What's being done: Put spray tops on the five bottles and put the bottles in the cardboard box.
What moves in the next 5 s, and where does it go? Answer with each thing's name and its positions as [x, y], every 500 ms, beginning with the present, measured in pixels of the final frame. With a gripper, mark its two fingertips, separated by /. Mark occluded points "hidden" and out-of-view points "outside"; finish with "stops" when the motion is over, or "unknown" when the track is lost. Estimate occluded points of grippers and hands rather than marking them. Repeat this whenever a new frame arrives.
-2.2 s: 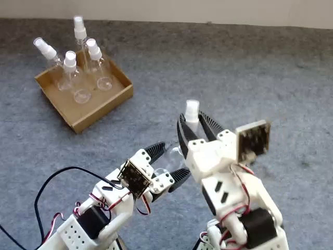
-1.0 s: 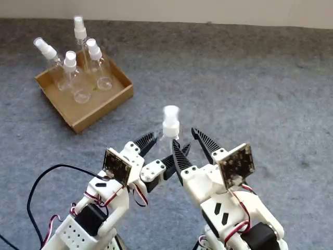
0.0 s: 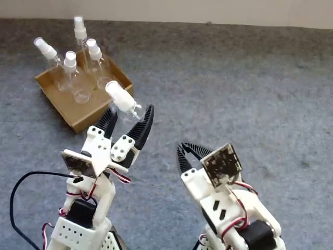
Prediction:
white spray top: [122, 98] [123, 101] [123, 102] [124, 101] [123, 99] [130, 98] [121, 110] [118, 109] [126, 109] [107, 104] [74, 98]
clear plastic bottle: [129, 113] [131, 114] [132, 114] [131, 115] [130, 114] [134, 113] [135, 114] [133, 111] [136, 117] [117, 114] [84, 109]
left gripper: [115, 106]/[152, 104] [116, 105]/[156, 104] [116, 105]/[158, 105] [116, 107]/[159, 107] [115, 106]/[158, 105] [120, 106]/[161, 107] [120, 107]/[161, 107] [117, 106]/[158, 104] [123, 110]/[160, 110] [102, 107]/[138, 105] [66, 103]/[102, 96]
right gripper: [179, 145]/[182, 143] [170, 132]/[173, 131] [160, 126]/[164, 125] [148, 135]/[152, 133] [130, 149]/[133, 146] [133, 147]/[136, 144] [152, 134]/[156, 132] [151, 140]/[154, 138] [171, 132]/[174, 130] [179, 129]/[182, 128] [178, 130]/[181, 129]

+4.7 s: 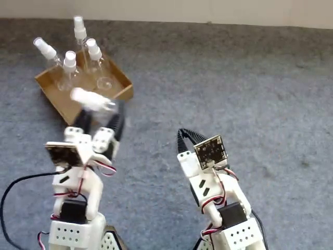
white spray top: [92, 100] [62, 97] [56, 80] [56, 75] [56, 78] [55, 82] [57, 85] [60, 87] [62, 87] stops
clear plastic bottle: [103, 110] [71, 109] [68, 99] [69, 95] [69, 97] [69, 98] [70, 102] [73, 103] [76, 105] stops
left gripper: [87, 104]/[122, 101] [52, 102]/[88, 93] [53, 95]/[83, 89] [54, 90]/[81, 83] [55, 90]/[80, 84] [55, 91]/[79, 84] [57, 94]/[80, 87] [57, 94]/[87, 87] [57, 95]/[98, 89] [56, 95]/[100, 90] [55, 98]/[101, 96]

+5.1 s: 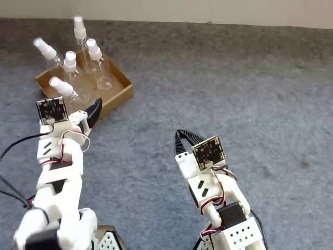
left gripper: [55, 99]/[101, 97] [54, 113]/[112, 122] [70, 133]/[99, 136] [75, 144]/[89, 146] [92, 147]/[97, 147] [107, 166]/[111, 167] [105, 170]/[110, 171] stops
right gripper: [177, 131]/[180, 129] [177, 131]/[180, 129] [177, 133]/[180, 131] [177, 133]/[180, 131] [177, 133]/[180, 131] [177, 133]/[180, 131] [181, 131]/[184, 130] [201, 135]/[204, 134] [228, 145]/[231, 144] [246, 145]/[249, 144] [238, 147]/[242, 147]

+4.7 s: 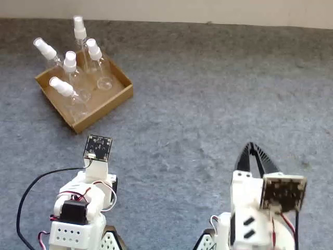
right gripper: [249, 142]/[252, 142] [231, 150]/[234, 149] [213, 158]/[216, 157] [212, 162]/[215, 161] [211, 174]/[214, 173] stops

